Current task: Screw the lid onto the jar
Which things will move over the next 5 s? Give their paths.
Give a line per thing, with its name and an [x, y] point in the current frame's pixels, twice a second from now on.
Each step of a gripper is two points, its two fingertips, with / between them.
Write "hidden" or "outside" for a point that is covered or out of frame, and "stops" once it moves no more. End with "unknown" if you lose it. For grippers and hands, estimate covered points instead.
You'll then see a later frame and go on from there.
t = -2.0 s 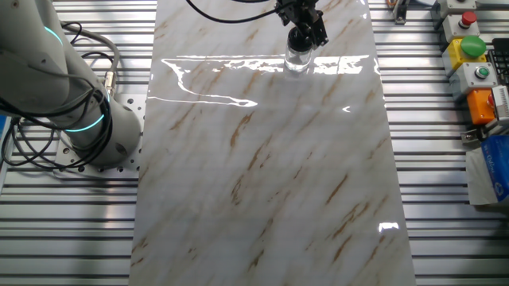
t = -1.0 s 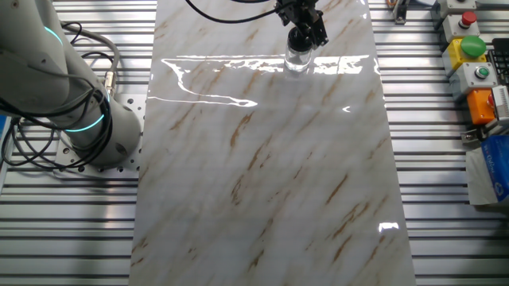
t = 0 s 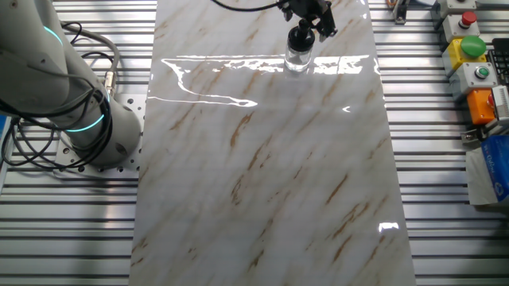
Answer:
gripper: [289, 20]/[322, 39] [288, 22]/[326, 33] [287, 24]/[327, 31] [287, 23]/[327, 31] [286, 24]/[326, 31] [287, 24]/[327, 30] [288, 24]/[327, 30] [287, 25]/[327, 31] [288, 28]/[327, 34] [284, 29]/[323, 36] [286, 31]/[318, 37]

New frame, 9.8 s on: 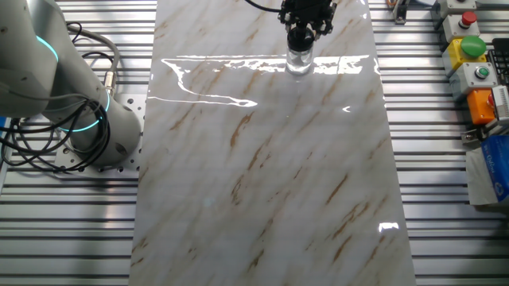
gripper: [292, 31]/[314, 38] [292, 31]/[314, 38] [292, 31]/[314, 38] [292, 31]/[315, 38] [292, 32]/[315, 38] [292, 32]/[315, 38] [289, 33]/[319, 40] [284, 30]/[323, 38] [285, 26]/[325, 35] [290, 21]/[331, 31] [295, 17]/[337, 27]

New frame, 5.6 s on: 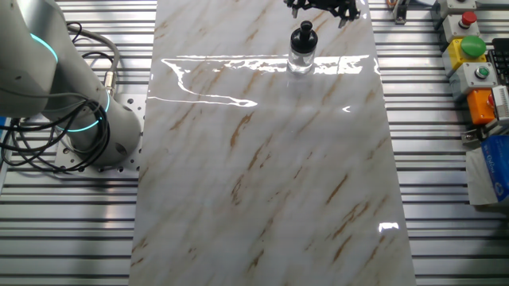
gripper: [297, 16]/[339, 26] [299, 15]/[339, 24] [301, 15]/[335, 24] [292, 12]/[334, 23] [292, 13]/[334, 24] [291, 14]/[333, 24] [295, 16]/[329, 25] [296, 16]/[329, 25] [295, 16]/[328, 26] [292, 13]/[333, 25] [292, 12]/[333, 25]

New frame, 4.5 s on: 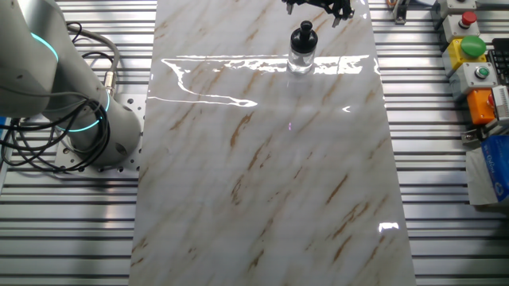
gripper: [292, 13]/[333, 25] [292, 12]/[333, 25] [290, 9]/[331, 21] [291, 12]/[331, 24] [285, 17]/[325, 29] [287, 23]/[326, 34] [288, 25]/[327, 36] [285, 27]/[324, 38] stops

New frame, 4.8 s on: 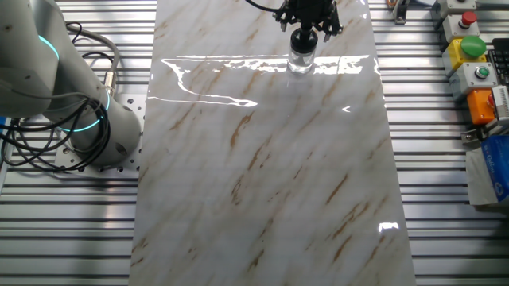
gripper: [286, 29]/[324, 40] [286, 29]/[324, 40] [290, 34]/[322, 43] [293, 35]/[318, 43] [294, 35]/[317, 43] [294, 35]/[316, 44] [295, 33]/[316, 46] [296, 33]/[315, 47] stops

